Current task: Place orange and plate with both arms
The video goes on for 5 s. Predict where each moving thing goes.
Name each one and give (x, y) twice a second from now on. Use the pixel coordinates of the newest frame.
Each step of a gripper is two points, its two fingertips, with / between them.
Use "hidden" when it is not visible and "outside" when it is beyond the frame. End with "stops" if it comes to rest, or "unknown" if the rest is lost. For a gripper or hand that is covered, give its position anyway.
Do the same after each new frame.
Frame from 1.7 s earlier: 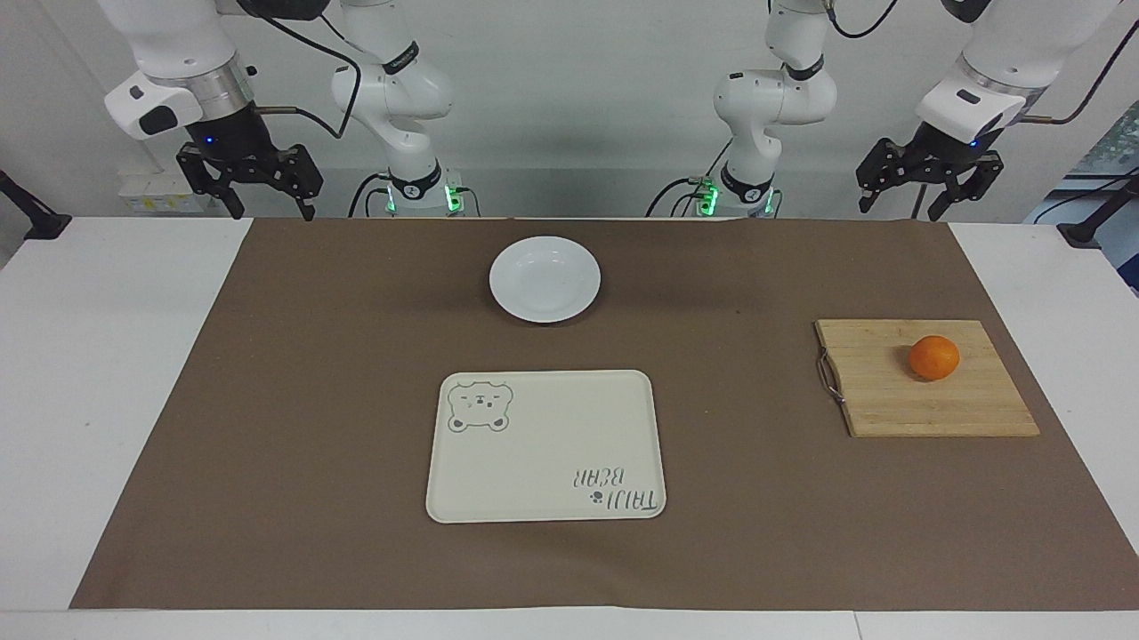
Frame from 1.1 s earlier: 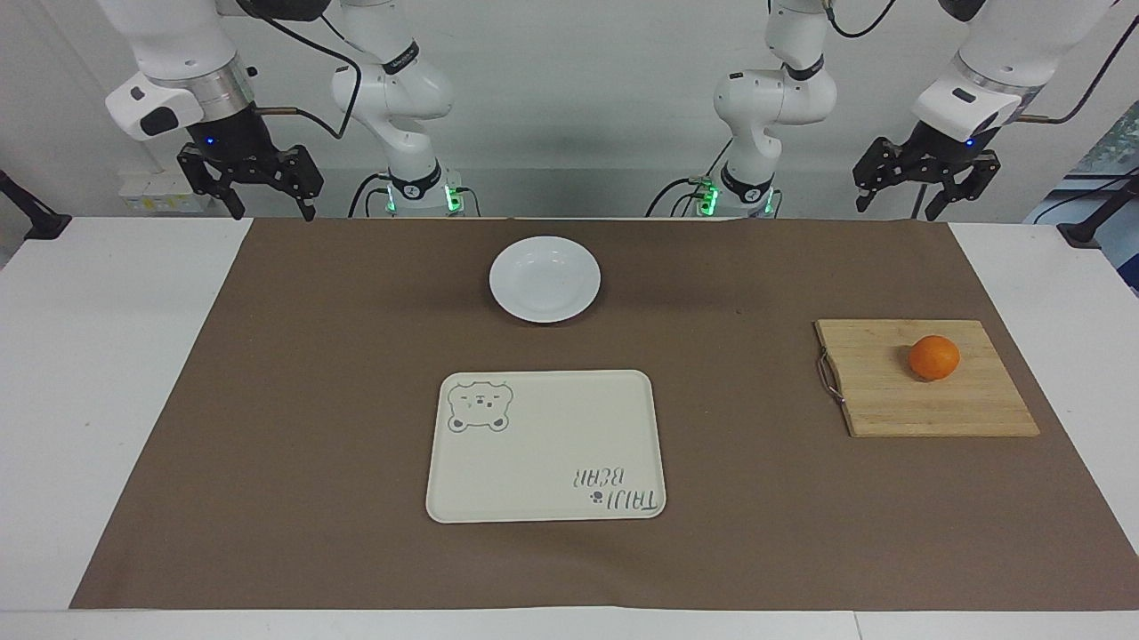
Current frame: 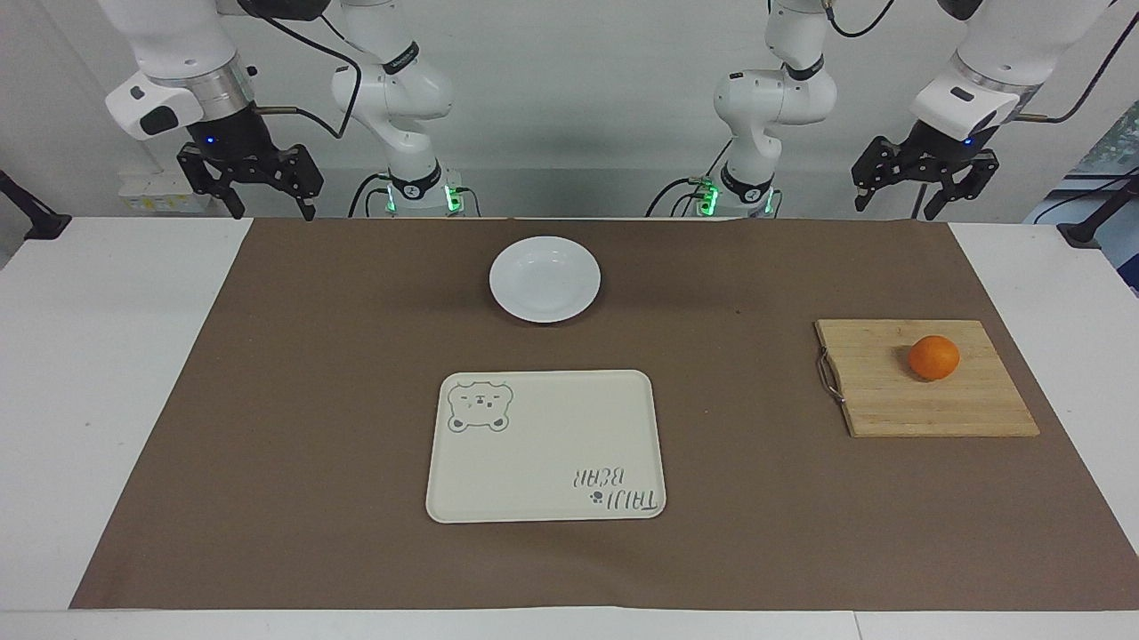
robot's left gripper: (863, 206)/(927, 214) (863, 206)/(927, 214) (867, 208)/(932, 215) (891, 236)/(954, 241) (941, 292)/(1002, 298) (945, 350)/(997, 355) (932, 363)/(979, 365) (919, 364)/(963, 366) stops

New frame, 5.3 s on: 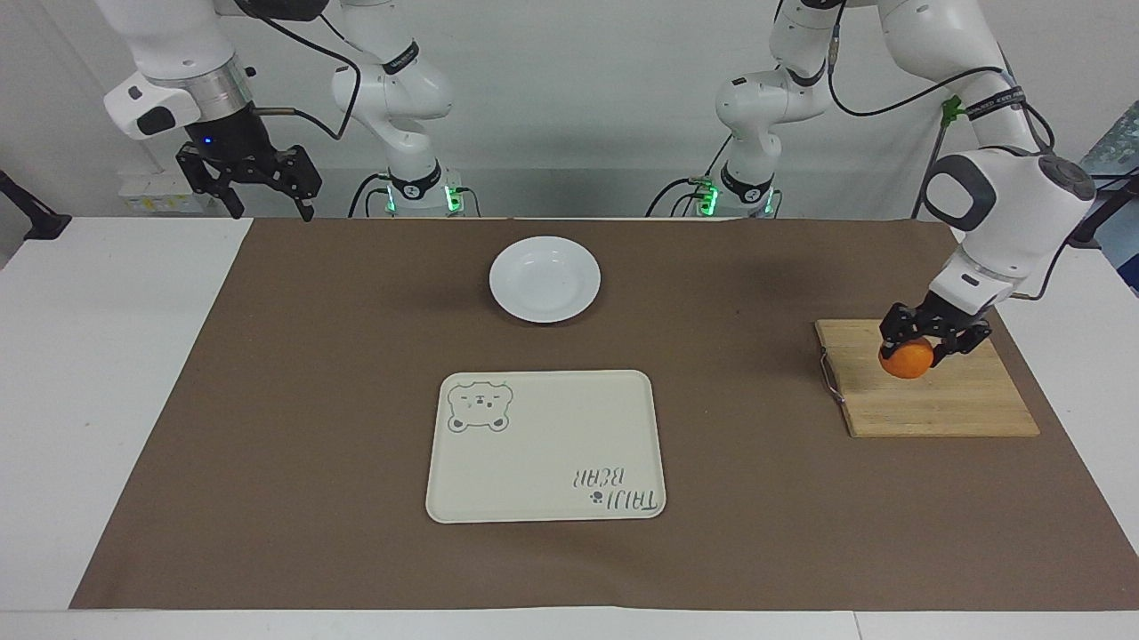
orange: (906, 356) (752, 335) (609, 300) (550, 280) stops
robot's left gripper: (887, 356)/(928, 363) (732, 335)/(772, 342) (585, 299)/(623, 304) (525, 277)/(560, 283) (525, 277)/(559, 282) (523, 275)/(566, 281) (558, 277)/(606, 281) (659, 301)/(712, 306) (790, 284)/(849, 295) (861, 219)/(928, 229) (872, 223)/(941, 234)
robot's right gripper: (242, 213)/(307, 216) (242, 213)/(307, 216) (242, 213)/(307, 216) (242, 214)/(307, 216) (242, 214)/(307, 216) (242, 213)/(307, 216) (244, 213)/(309, 216) (263, 228)/(325, 227) (326, 259)/(376, 252) (381, 281)/(421, 268) (432, 294)/(467, 275)

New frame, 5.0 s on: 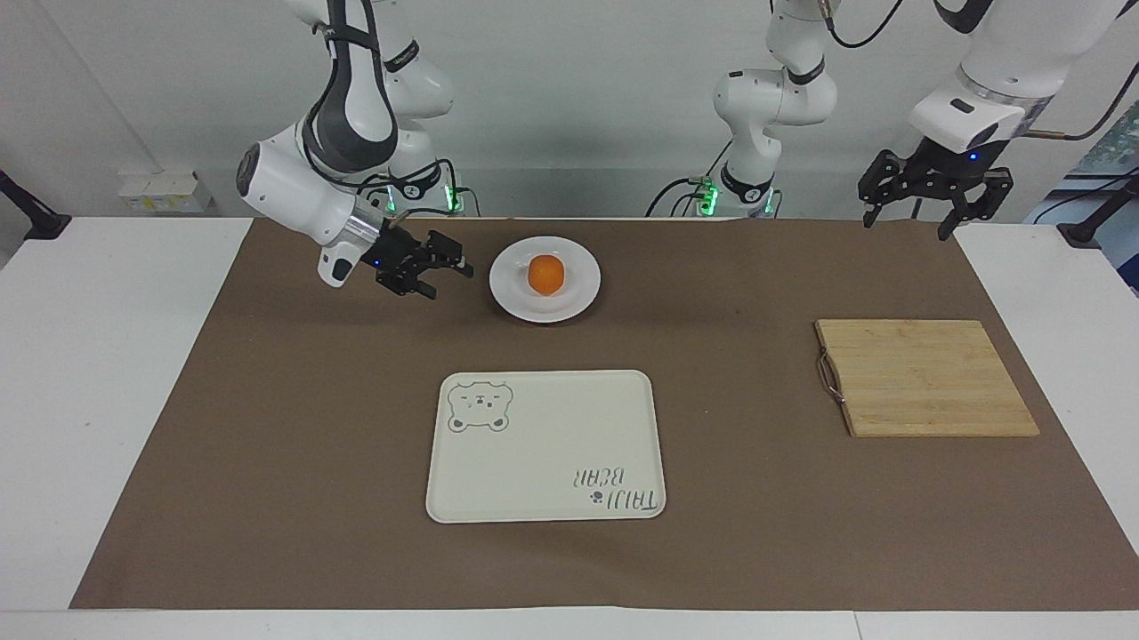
orange: (546, 274) (546, 274) (546, 274) (546, 274) (546, 274) (546, 274) (546, 274) (565, 277) (580, 275) (596, 272) (598, 302)
white plate: (545, 279) (545, 279) (545, 279) (545, 279) (545, 279) (545, 279) (545, 279) (554, 278) (560, 280) (569, 283) (569, 306)
robot's left gripper: (872, 223)/(941, 234) (877, 218)/(945, 228) (885, 213)/(952, 222) (880, 213)/(945, 222) (874, 219)/(939, 229) (866, 220)/(930, 230) (855, 212)/(917, 223) stops
robot's right gripper: (434, 294)/(469, 275) (455, 297)/(484, 275) (476, 290)/(503, 269) (484, 286)/(509, 267) (497, 282)/(522, 264) (503, 280)/(522, 267) (512, 277)/(518, 273) (514, 275)/(515, 274) (515, 280)/(516, 279) (526, 278)/(527, 277) (523, 295)/(524, 294)

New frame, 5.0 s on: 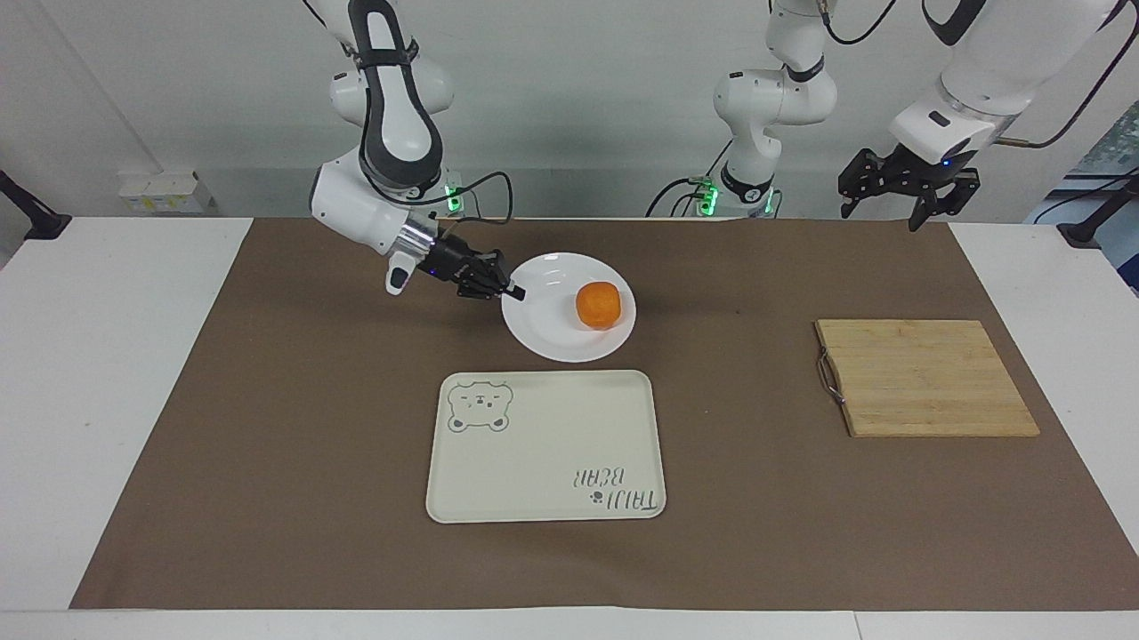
orange: (598, 304) (582, 325) (565, 375) (576, 441) (593, 460) (590, 436) (584, 429) stops
white plate: (569, 308) (551, 331) (532, 381) (545, 435) (566, 447) (560, 434) (555, 423) stops
robot's right gripper: (522, 297)/(523, 296) (490, 332)/(491, 331) (478, 390)/(480, 389) (508, 432)/(509, 432) (517, 432)/(518, 432) (514, 418)/(515, 417) (507, 409)/(508, 408) (497, 415)/(510, 410) (460, 421)/(492, 410) (414, 408)/(457, 404) (376, 359)/(427, 358)

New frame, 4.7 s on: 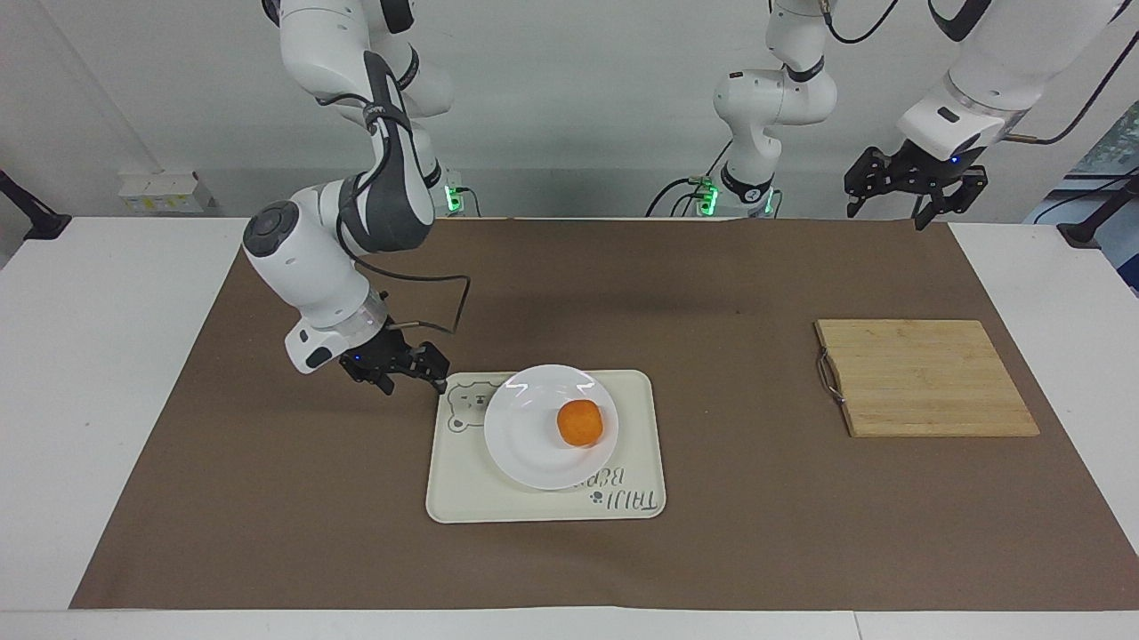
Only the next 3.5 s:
robot's right gripper: (394, 392)/(443, 391) (349, 327)/(401, 329) (318, 277)/(371, 281) (276, 251)/(330, 257) (253, 223)/(312, 228) (241, 183)/(303, 188) (233, 196)/(298, 200) (240, 196)/(304, 199)

